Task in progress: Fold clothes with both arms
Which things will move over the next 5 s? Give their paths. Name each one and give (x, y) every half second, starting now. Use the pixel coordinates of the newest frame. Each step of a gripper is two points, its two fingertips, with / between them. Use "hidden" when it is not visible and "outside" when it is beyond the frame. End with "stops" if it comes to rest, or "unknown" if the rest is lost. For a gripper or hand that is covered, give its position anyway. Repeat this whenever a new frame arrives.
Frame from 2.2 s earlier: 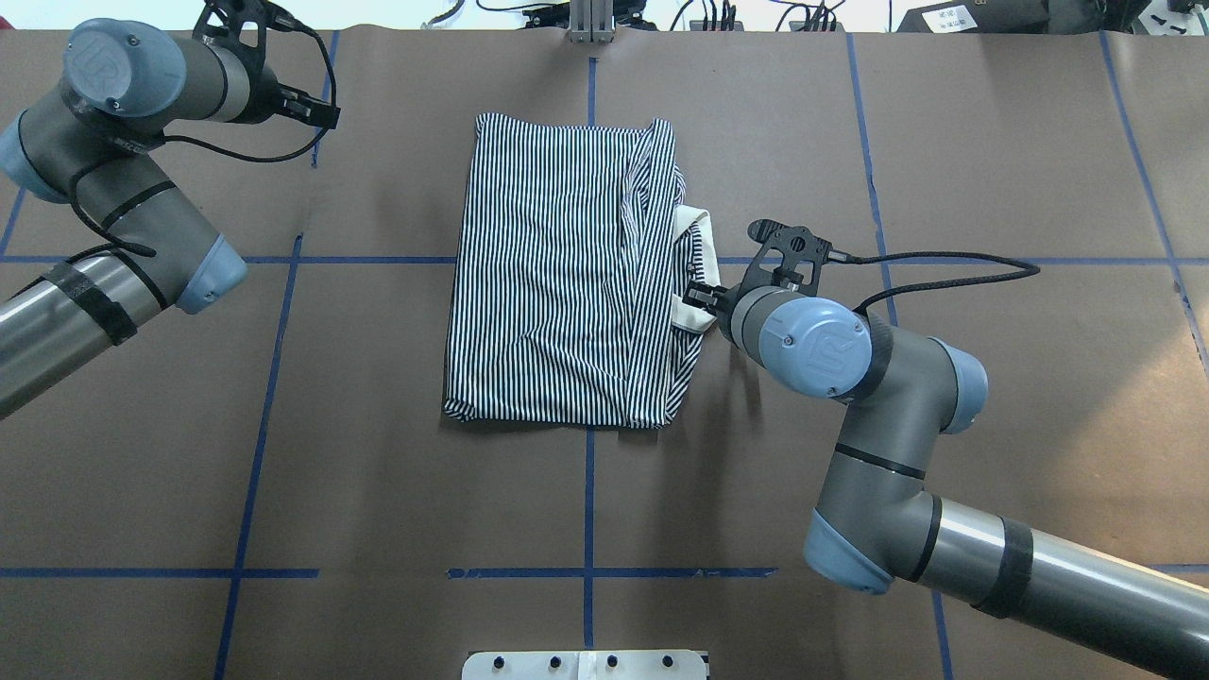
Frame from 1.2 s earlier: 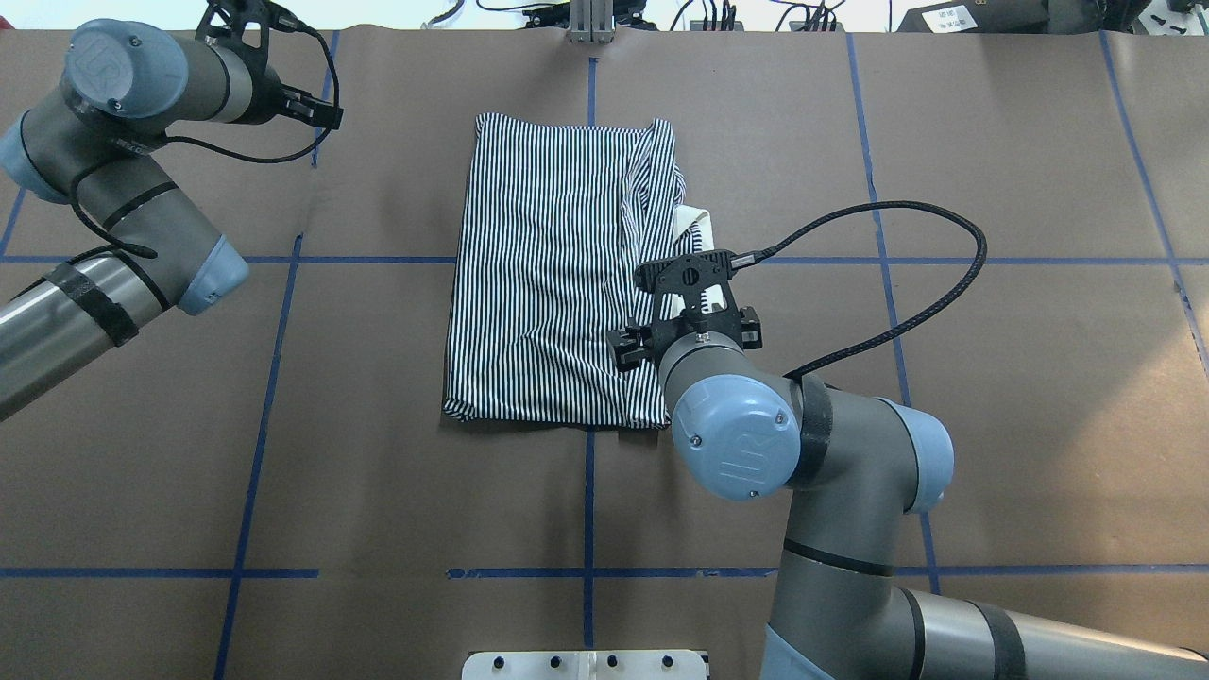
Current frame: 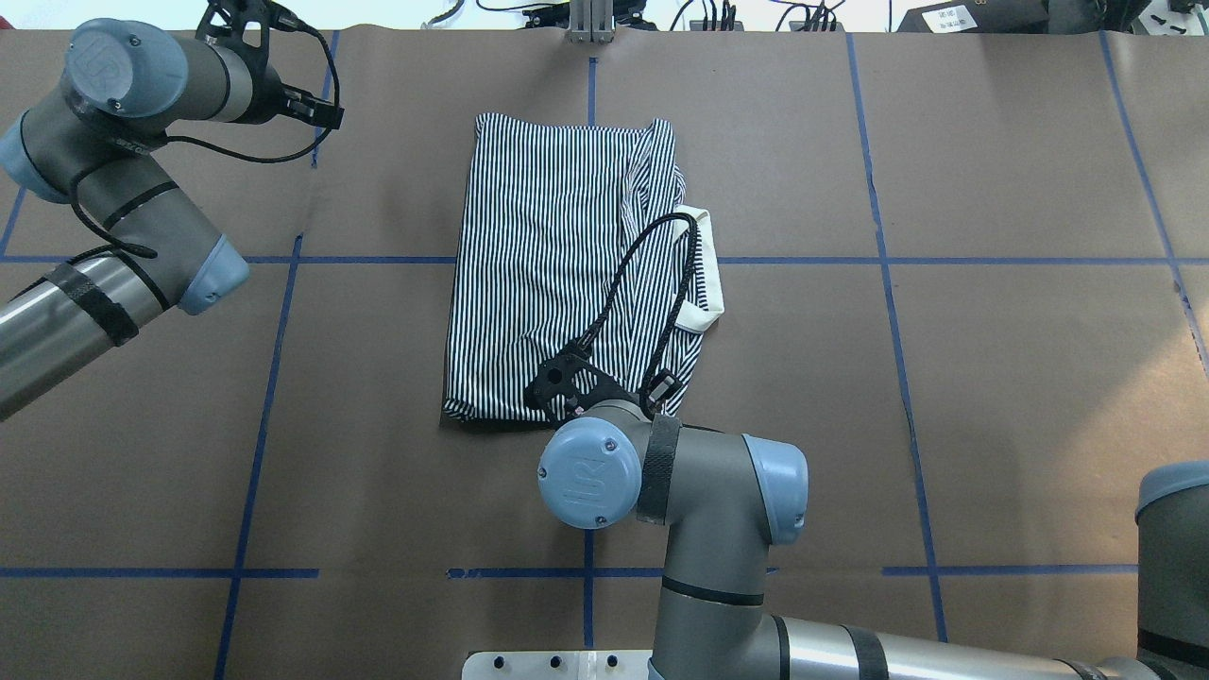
striped shirt with white collar: (571, 274) (571, 274) (574, 274) (580, 277) (583, 278) (584, 278) (584, 278) (584, 278) (584, 278) (598, 284) (601, 285)
robot's left gripper: (273, 85)/(335, 112) (273, 85)/(335, 112) (273, 86)/(335, 112) (276, 88)/(338, 115) (278, 90)/(339, 117) (283, 94)/(345, 120) (288, 95)/(350, 121) stops
robot's right gripper: (623, 424)/(654, 392) (634, 414)/(647, 399) (657, 400)/(666, 388) (707, 403)/(709, 400) (702, 452)/(738, 422) (684, 398)/(745, 357) (663, 341)/(723, 305) (671, 346)/(729, 311) (682, 349)/(738, 313) (726, 333)/(780, 294) (765, 332)/(822, 291)

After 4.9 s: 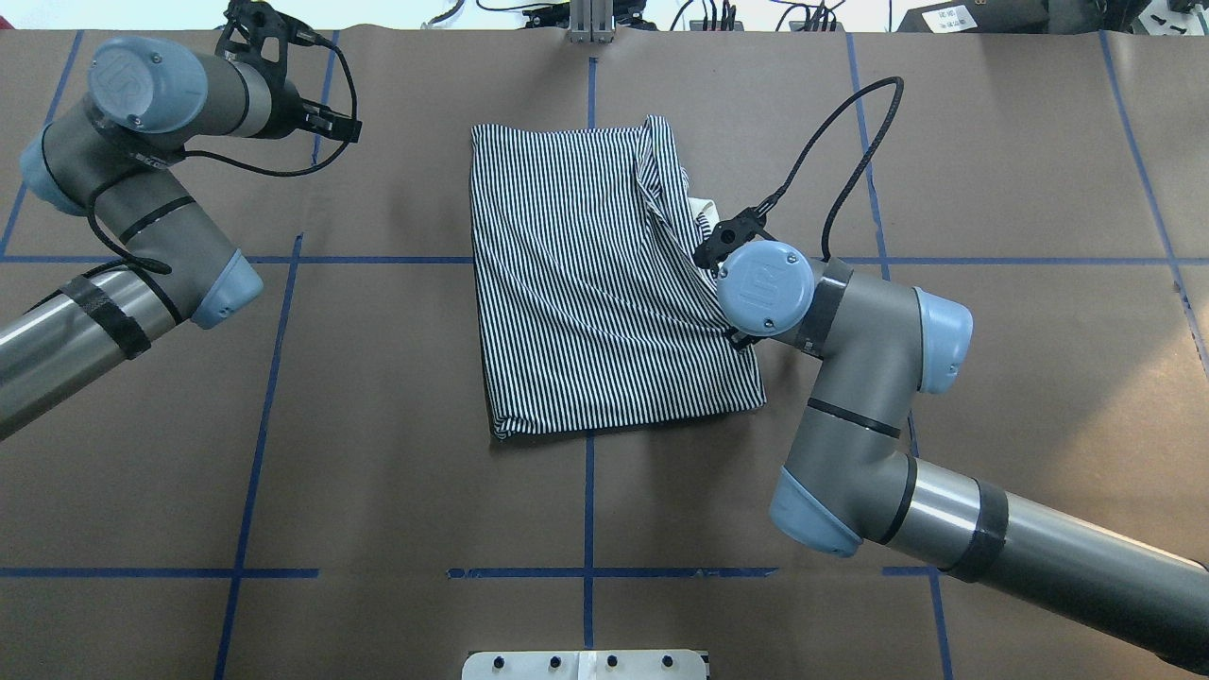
robot's right gripper: (759, 332)/(814, 291) (738, 310)/(798, 271) (661, 271)/(721, 237) (667, 250)/(723, 215) (682, 244)/(737, 208) (737, 226)/(791, 188) (725, 209)/(782, 172) (673, 199)/(734, 170) (650, 200)/(708, 171) (649, 215)/(704, 185) (669, 207)/(722, 176)

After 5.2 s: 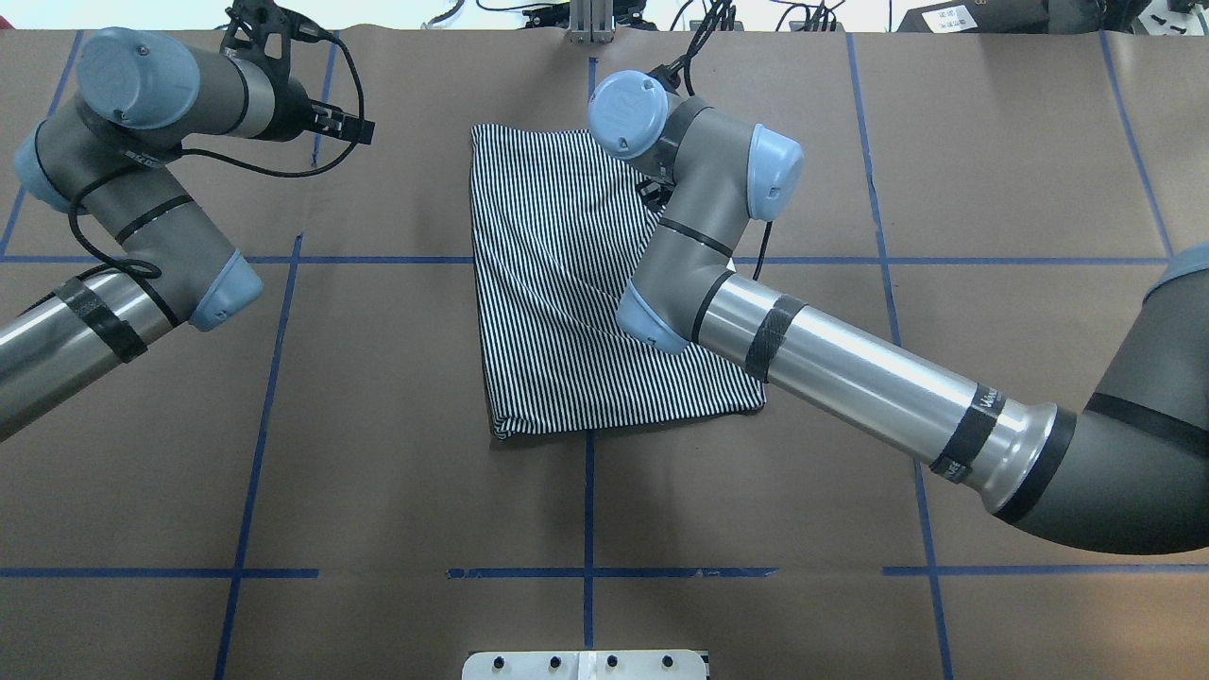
robot's left gripper: (309, 106)/(370, 129) (313, 106)/(373, 129) (344, 139)/(405, 151) (410, 253)/(470, 250) (448, 342)/(507, 329) (481, 393)/(529, 384) (486, 408)/(530, 401) (492, 420)/(533, 414) (506, 415)/(517, 413) (506, 406)/(507, 406) (498, 403)/(499, 402)
robot's right gripper: (685, 199)/(738, 166) (739, 161)/(793, 125) (734, 152)/(798, 119) (744, 202)/(813, 192) (743, 226)/(809, 240) (749, 232)/(814, 247) (753, 235)/(818, 250) (756, 237)/(821, 251) (757, 238)/(822, 252) (745, 253)/(808, 267) (695, 314)/(746, 341)

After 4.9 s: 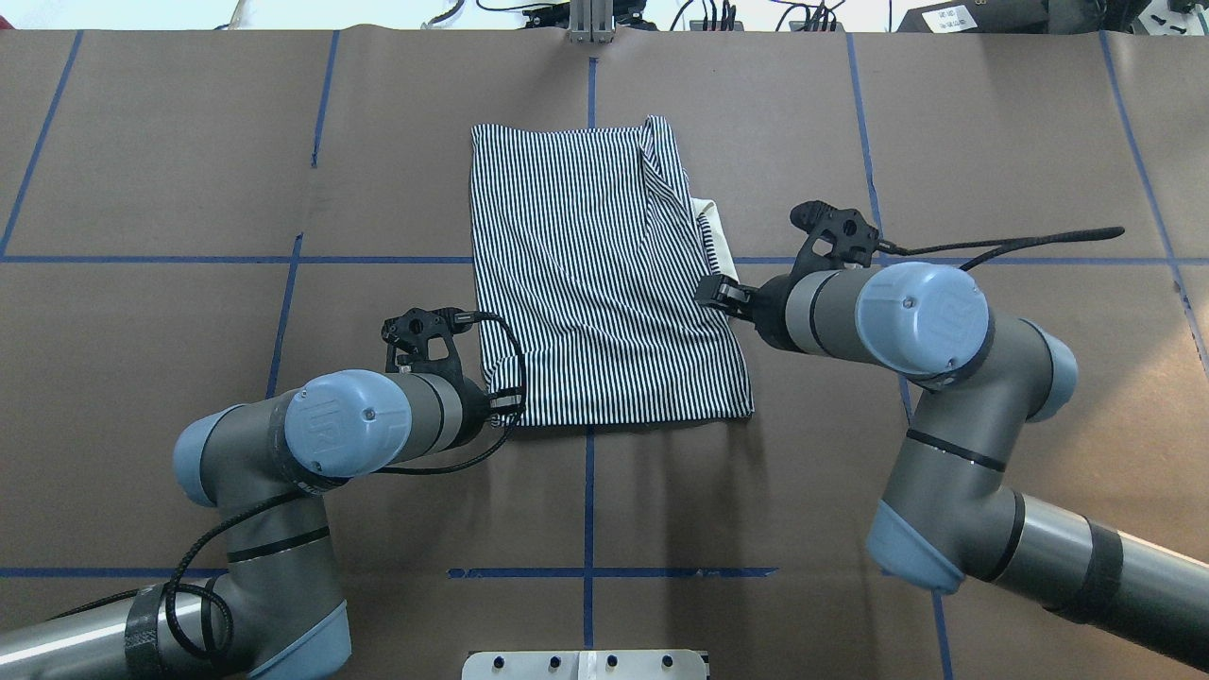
striped shirt with white collar: (599, 283) (599, 283) (599, 283) (599, 283) (599, 283) (599, 283) (599, 283) (592, 308) (577, 357) (565, 395) (563, 368)
robot's left gripper: (498, 403)/(499, 403) (499, 403)/(500, 403) (500, 404)/(502, 404) (501, 404)/(503, 404) (501, 403)/(502, 403) (501, 404)/(503, 404) (501, 404)/(503, 404) (502, 400)/(503, 400) (457, 414)/(459, 413) (426, 433)/(428, 433) (438, 345)/(439, 345)
robot's right gripper: (704, 297)/(760, 321) (697, 358)/(729, 382) (695, 385)/(728, 410) (680, 384)/(713, 409) (675, 384)/(707, 408) (675, 382)/(703, 404) (684, 387)/(686, 389) (677, 383)/(680, 385) (664, 438)/(667, 441) (670, 481)/(673, 483) (652, 378)/(655, 381)

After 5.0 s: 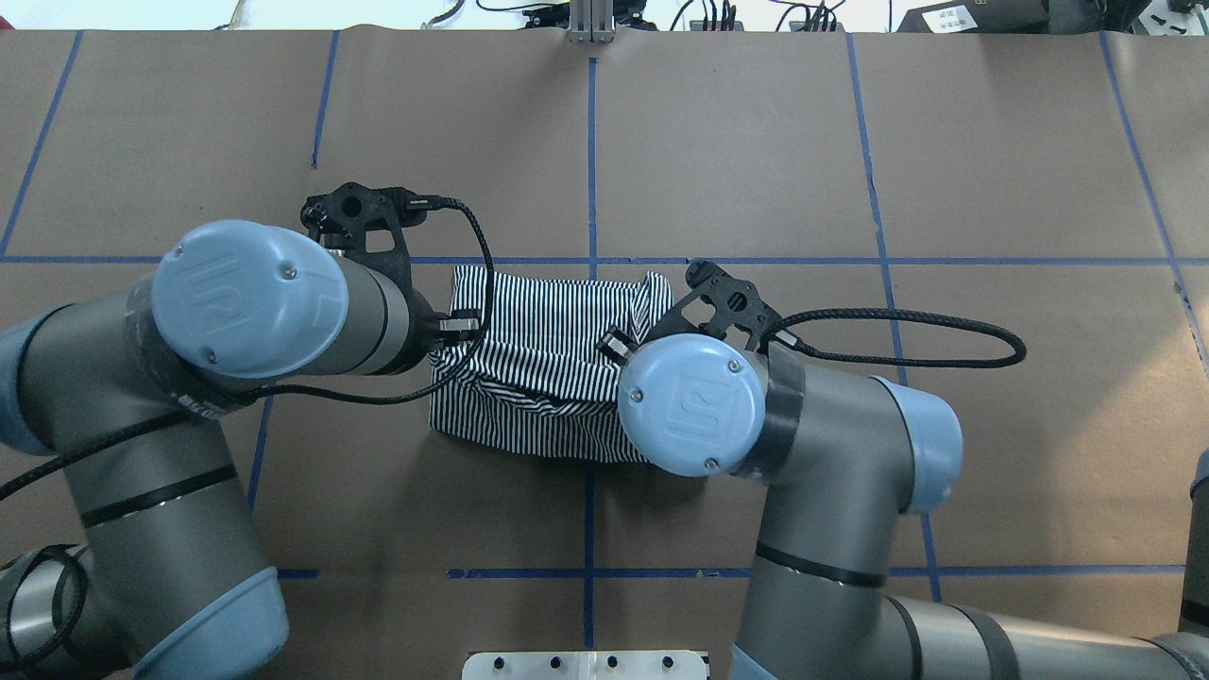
striped shirt with white collar: (563, 366) (563, 357) (563, 351) (563, 351) (563, 351) (564, 348) stops
robot's left gripper: (437, 341)/(439, 341) (446, 278)/(447, 278) (450, 257)/(451, 257) (432, 243)/(451, 244) (363, 203)/(434, 217) (359, 204)/(430, 218) (359, 207)/(431, 220) (359, 210)/(431, 222) (393, 238)/(463, 245) (436, 247)/(503, 249) (412, 232)/(477, 237)
robot's right gripper: (650, 374)/(653, 376) (631, 302)/(634, 304) (636, 294)/(639, 296) (630, 287)/(643, 296) (589, 279)/(652, 304) (572, 329)/(638, 344) (578, 312)/(642, 323) (616, 231)/(679, 240) (629, 189)/(694, 197) (645, 193)/(710, 201) (656, 199)/(722, 208)

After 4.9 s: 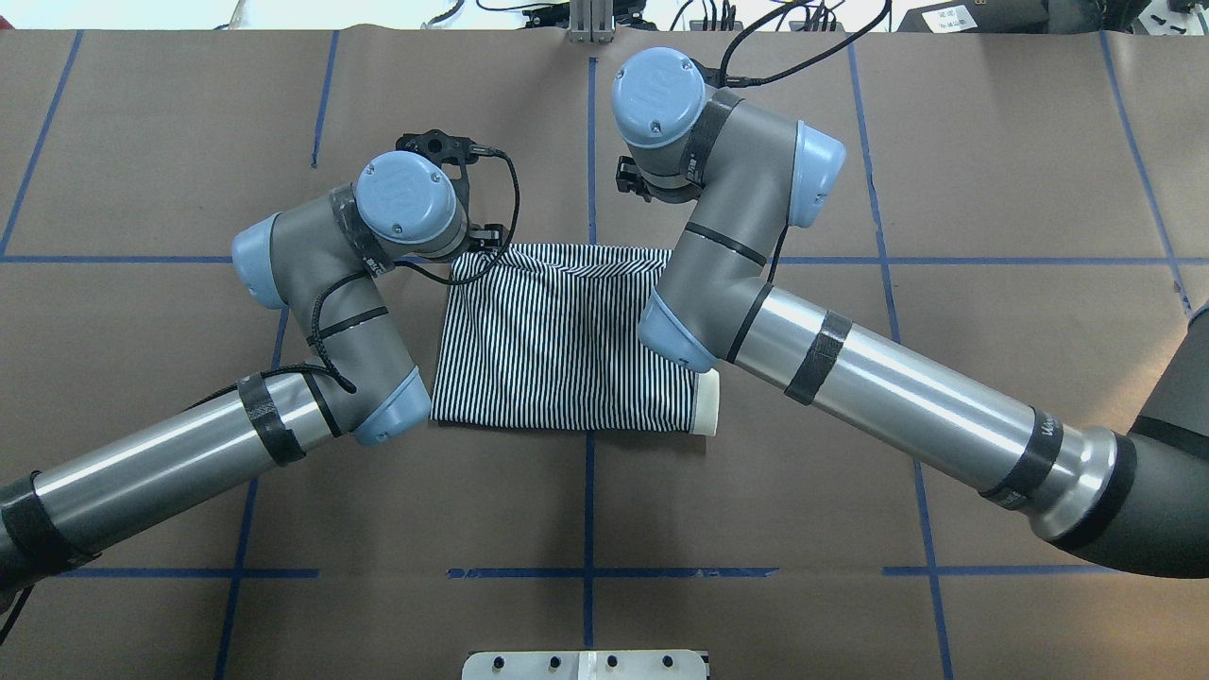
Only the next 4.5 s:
robot's left gripper: (422, 241)/(486, 245) (357, 169)/(423, 184) (177, 130)/(244, 166) outside/(18, 184) outside outside outside outside outside outside
robot's right gripper: (653, 197)/(719, 206) (680, 204)/(747, 209) (867, 219)/(940, 203) (1148, 267)/outside outside outside stops

